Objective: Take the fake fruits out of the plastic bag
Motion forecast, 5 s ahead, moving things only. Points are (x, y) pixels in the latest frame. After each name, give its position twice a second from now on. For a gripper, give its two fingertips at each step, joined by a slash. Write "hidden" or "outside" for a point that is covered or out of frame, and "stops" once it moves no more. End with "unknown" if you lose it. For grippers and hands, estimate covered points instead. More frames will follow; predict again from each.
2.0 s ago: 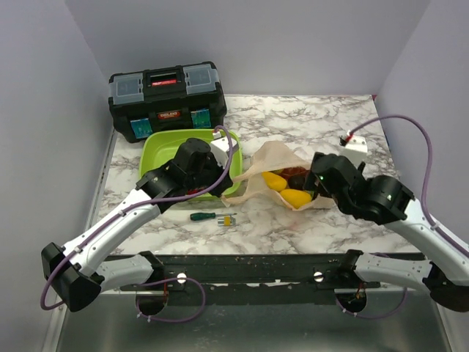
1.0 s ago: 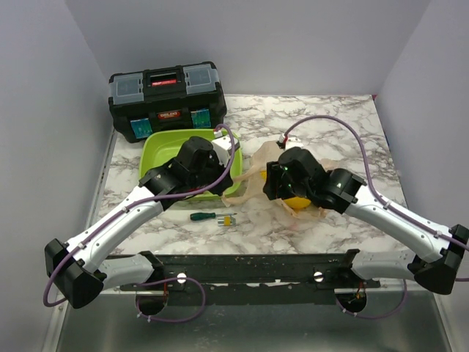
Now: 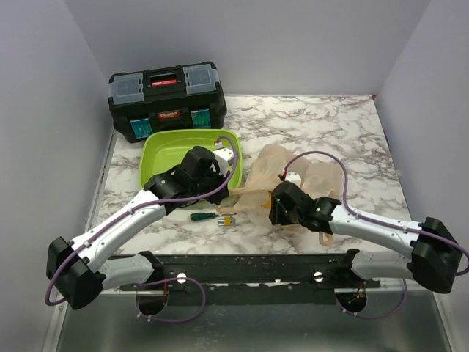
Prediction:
yellow fake mango: hidden hidden (292, 208) (290, 209) (291, 209) (287, 208) (275, 197) (260, 188) (217, 158) (203, 157) (211, 172)
yellow fake mango: (276, 198) hidden hidden hidden hidden hidden hidden hidden (278, 186) (278, 186) hidden
robot's left gripper: (229, 194)/(229, 194) (230, 194)/(230, 194) (232, 195)/(232, 195) (236, 189)/(236, 189) (234, 189)/(234, 189) (235, 188)/(235, 188) (223, 179)/(239, 187) (190, 162)/(214, 174) (148, 165)/(178, 173) (142, 182)/(171, 189) (147, 186)/(176, 192)
robot's right gripper: (270, 215)/(279, 215) (277, 198)/(295, 195) (282, 199)/(299, 191) (278, 201)/(294, 190) (281, 199)/(290, 192) (273, 189)/(284, 183) (264, 188)/(275, 181) (247, 184)/(257, 177) (202, 149)/(213, 145) (195, 144)/(207, 144) (208, 163)/(220, 163)

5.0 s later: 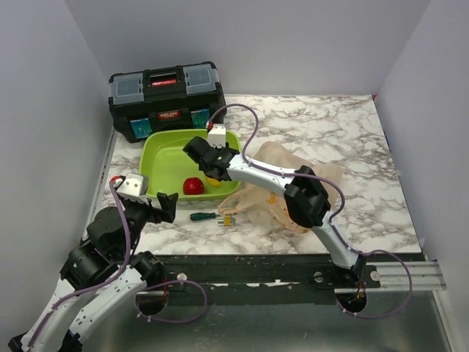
robot's left gripper: (148, 186)/(176, 193) (152, 182)/(180, 189) (160, 176)/(188, 183) (213, 187)/(233, 200) (223, 198)/(239, 206) (228, 191)/(231, 192) (228, 189)/(229, 189) (223, 184)/(224, 185) (224, 186)/(224, 186) (228, 188)/(228, 189) (229, 189)/(229, 189)
robot's right gripper: (208, 163)/(220, 164) (204, 165)/(223, 164) (211, 168)/(232, 159) (251, 191)/(270, 181) (259, 200)/(276, 191) (268, 197)/(281, 186) (270, 192)/(281, 180) (270, 190)/(281, 179) (270, 189)/(282, 177) (264, 191)/(277, 177) (262, 187)/(274, 175)

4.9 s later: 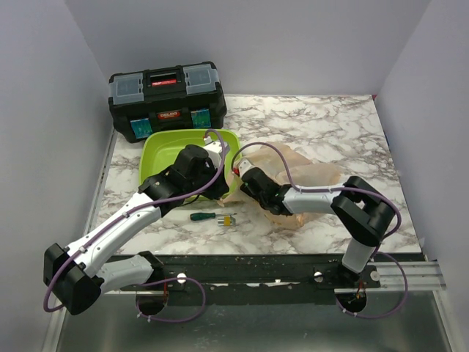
translucent plastic bag: (286, 185) (284, 184) (284, 185) (283, 185) (283, 186) (281, 188) (280, 191) stops
yellow fake mango: hidden hidden hidden hidden (254, 170) (246, 156) (210, 135) (208, 148) (218, 162) (221, 169) (224, 175)
robot's left gripper: (229, 188)/(229, 189) (229, 189)/(230, 189) (230, 190)/(230, 190) (230, 190)/(231, 191) (227, 188)/(232, 190) (212, 178)/(230, 187) (174, 171)/(200, 180) (160, 177)/(188, 183) (160, 176)/(188, 182) (160, 176)/(188, 182) (169, 175)/(196, 183)
robot's right gripper: (262, 188)/(274, 175) (267, 186)/(277, 177) (269, 196)/(280, 187) (268, 190)/(281, 182) (252, 180)/(263, 174) (241, 164)/(252, 160) (205, 141)/(217, 142) (206, 156)/(220, 159) (213, 161)/(227, 163) (213, 166)/(232, 167) (213, 156)/(233, 154)

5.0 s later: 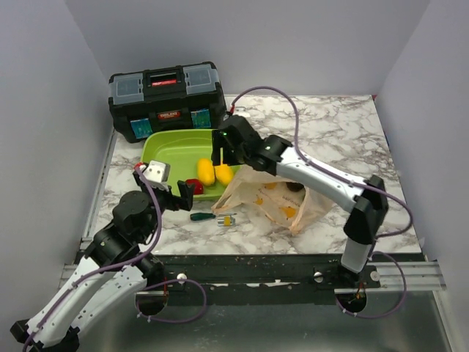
translucent plastic bag: (278, 191) (281, 190) (283, 189) (285, 187) (287, 185) (287, 183) stops
dark round fake fruit: (295, 184) hidden hidden hidden hidden hidden hidden hidden hidden hidden (270, 174)
robot's left gripper: (167, 175)/(194, 183) (205, 186)/(225, 200) (220, 195)/(229, 199) (231, 188)/(231, 188) (238, 182)/(238, 183) (238, 183)/(239, 183) (241, 184)/(241, 184) (240, 183)/(240, 183) (239, 183)/(239, 183) (236, 187)/(236, 187) (233, 189)/(235, 189)
robot's right gripper: (213, 158)/(233, 156) (236, 177)/(253, 169) (253, 200)/(268, 191) (276, 194)/(283, 190) (284, 191)/(291, 187) (283, 188)/(293, 182) (284, 190)/(297, 181) (290, 186)/(299, 179) (286, 185)/(296, 180) (273, 186)/(284, 182) (271, 182)/(282, 178)

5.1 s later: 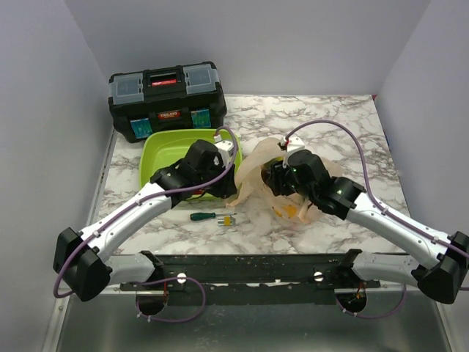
translucent plastic bag: (284, 180) (281, 186) (277, 191) (276, 191) (276, 191) (276, 191) (276, 191) (276, 191) (279, 189) (285, 183) (287, 182)
dark round fake fruit: (270, 174) (252, 176) (220, 158) (206, 143) (215, 149) (215, 153) (215, 153) (215, 153) (215, 153) (215, 153) hidden
robot's left gripper: (231, 188)/(236, 190) (211, 178)/(229, 188) (162, 173)/(188, 183) (165, 185)/(190, 195) (165, 184)/(191, 194) (165, 183)/(191, 193) (166, 183)/(191, 193) (172, 183)/(197, 195) (198, 186)/(221, 198) (215, 191)/(234, 202) (228, 193)/(233, 196)
robot's right gripper: (269, 181)/(280, 177) (261, 187)/(270, 183) (216, 161)/(224, 157) (207, 145)/(217, 146) (213, 152)/(223, 153) (212, 154)/(224, 154) (211, 157)/(227, 155) (216, 148)/(233, 143) (247, 190)/(263, 185) (252, 185)/(268, 183) (247, 182)/(262, 181)

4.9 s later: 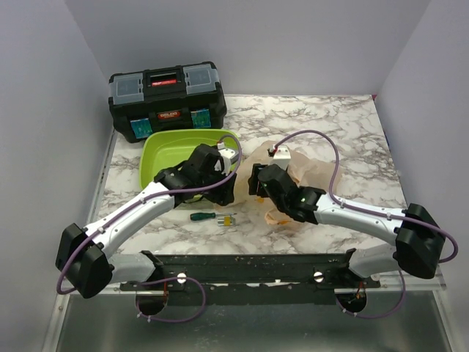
translucent plastic bag: (287, 183) (287, 182) (287, 182) (286, 180) (286, 178) (285, 176) (285, 174) (286, 172) stops
robot's left gripper: (225, 194)/(234, 199) (236, 187)/(237, 187) (236, 190)/(237, 190) (240, 183)/(241, 184) (236, 186)/(236, 187) stops
robot's right gripper: (249, 180)/(265, 179) (252, 188)/(267, 189) (259, 178)/(274, 183) (265, 170)/(279, 176) (268, 167)/(282, 173) (266, 160)/(280, 165) (263, 160)/(278, 164) (267, 157)/(282, 163) (270, 159)/(279, 162) (273, 165)/(283, 168) (271, 169)/(281, 171)

